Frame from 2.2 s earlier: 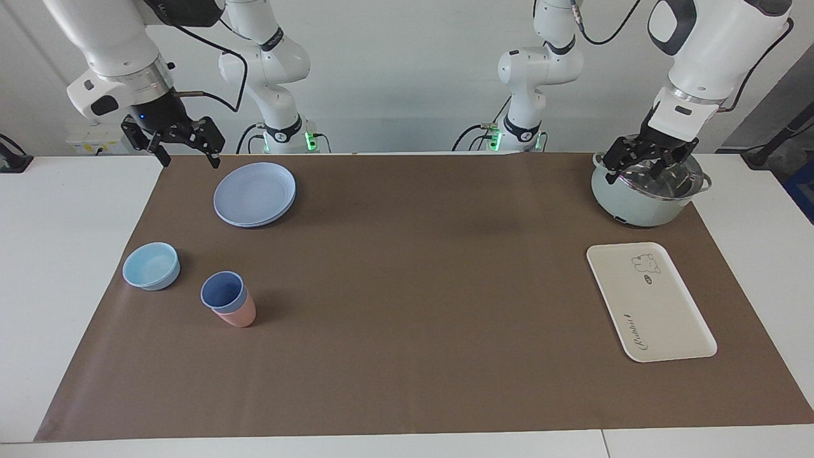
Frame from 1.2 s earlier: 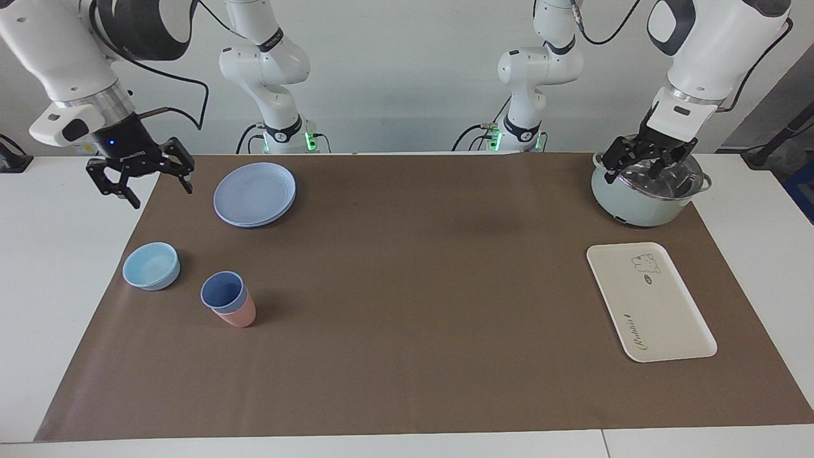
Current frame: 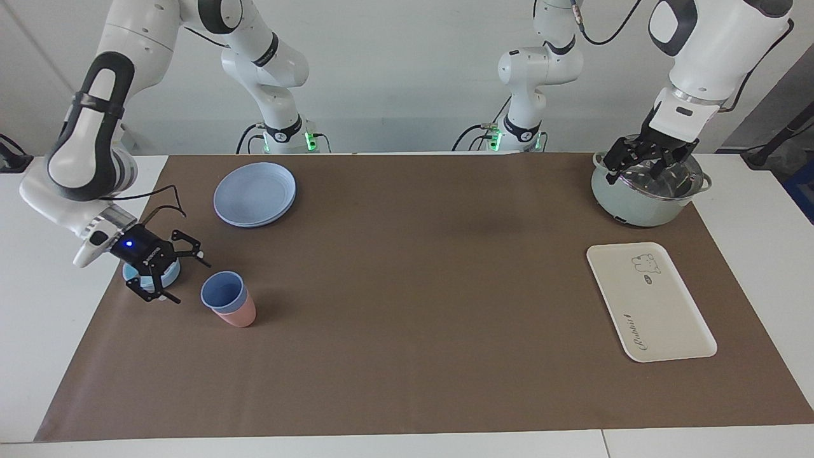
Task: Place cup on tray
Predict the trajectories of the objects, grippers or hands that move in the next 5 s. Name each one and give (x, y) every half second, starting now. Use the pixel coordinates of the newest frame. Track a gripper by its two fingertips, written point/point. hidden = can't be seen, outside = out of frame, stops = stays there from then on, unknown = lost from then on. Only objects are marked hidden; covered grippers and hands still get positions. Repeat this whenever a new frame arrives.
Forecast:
blue cup: (228, 296) (229, 297) (230, 296) (231, 296) (230, 296) (222, 285) (229, 246) (274, 214) (309, 201) stops
pink cup: (233, 305) (234, 305) (235, 305) (236, 304) (235, 302) (227, 292) (228, 251) (264, 219) (288, 208) stops
robot's left gripper: (613, 180)/(654, 176) (615, 182)/(656, 177) (615, 182)/(656, 177) (616, 182)/(656, 177) (615, 182)/(656, 177) (593, 183)/(629, 183) (547, 211)/(573, 215) (442, 218)/(466, 217) (356, 197)/(380, 200) (325, 185)/(346, 190) (326, 189)/(332, 190)
robot's right gripper: (189, 308)/(216, 275) (206, 318)/(232, 285) (213, 318)/(238, 285) (225, 319)/(250, 286) (229, 321)/(252, 292) (218, 313)/(242, 284) (214, 263)/(242, 233) (260, 229)/(285, 202) (288, 222)/(308, 196) stops

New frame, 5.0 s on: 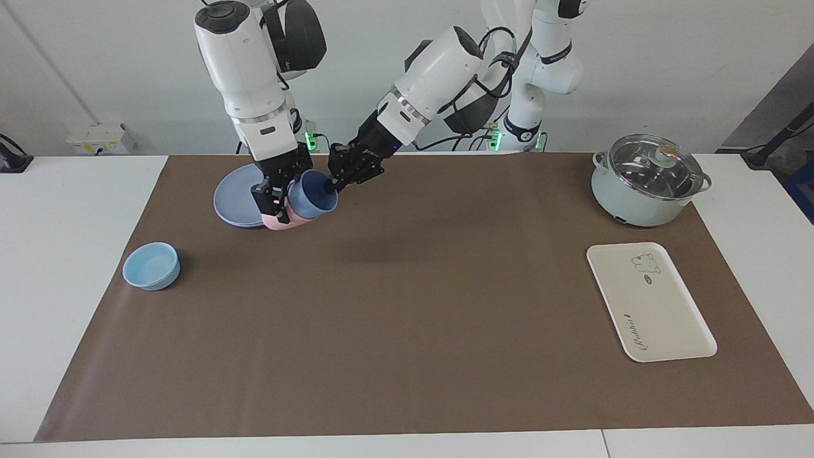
blue cup: (309, 197) (309, 195) (315, 197) (429, 238) (588, 256) (662, 263) (661, 284) (665, 289) stops
pink cup: (290, 209) (291, 210) (291, 210) (288, 210) (267, 235) (242, 284) (229, 307) (229, 314) stops
robot's left gripper: (326, 189)/(332, 190) (330, 192)/(332, 192) (350, 195)/(351, 196) (469, 234)/(470, 234) (636, 251)/(637, 250) (697, 261)/(698, 260) (684, 278)/(686, 278) (692, 284)/(694, 283) (693, 285)/(700, 283) (698, 270)/(726, 266) (663, 243)/(700, 236)
robot's right gripper: (286, 222)/(305, 196) (286, 222)/(305, 196) (287, 225)/(306, 199) (287, 225)/(306, 198) (256, 251)/(284, 225) (223, 310)/(255, 281) (217, 328)/(248, 298) (216, 337)/(243, 306) (222, 336)/(247, 307) (224, 335)/(250, 307) (213, 332)/(243, 299)

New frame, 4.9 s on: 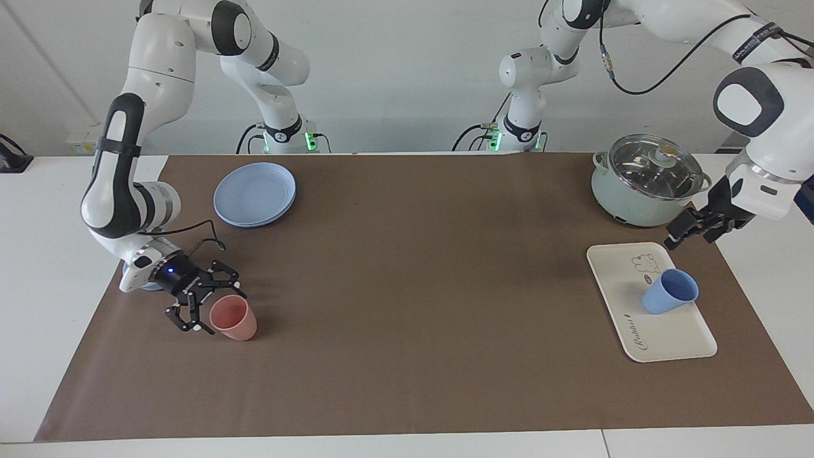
robot's left gripper: (671, 245)/(707, 239) (636, 204)/(678, 197) (622, 178)/(664, 172) (615, 176)/(657, 171) (618, 177)/(659, 172) (612, 184)/(652, 178) stops
robot's right gripper: (215, 333)/(245, 300) (199, 313)/(231, 277) (177, 272)/(212, 237) (184, 242)/(229, 220) (169, 193)/(217, 185) (145, 159)/(195, 154) (150, 163)/(200, 160) stops

